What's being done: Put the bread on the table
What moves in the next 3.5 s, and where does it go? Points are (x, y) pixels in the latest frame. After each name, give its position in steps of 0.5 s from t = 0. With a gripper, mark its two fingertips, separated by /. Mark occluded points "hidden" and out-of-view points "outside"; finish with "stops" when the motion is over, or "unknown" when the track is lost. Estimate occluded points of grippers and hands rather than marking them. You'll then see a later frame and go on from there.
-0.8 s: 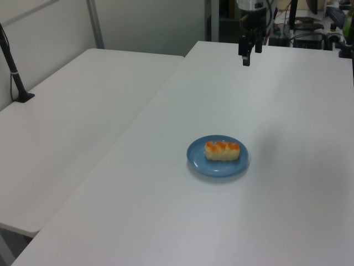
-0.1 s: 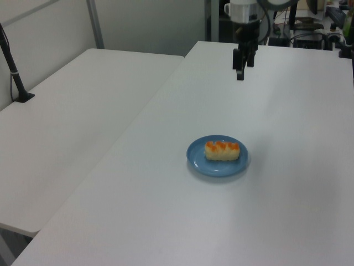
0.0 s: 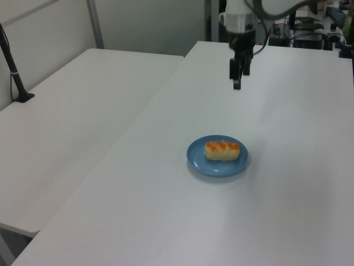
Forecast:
yellow bread with orange top: (222, 151) (222, 151) (221, 150) (217, 126) (216, 93) (216, 81) (212, 109) (212, 113)
gripper: (247, 75)/(238, 87) (231, 124)/(226, 140) (226, 145)/(222, 160) (218, 129)/(213, 141) (221, 86)/(217, 95) (220, 76)/(215, 84) (215, 106)/(209, 116) (223, 74)/(215, 87)

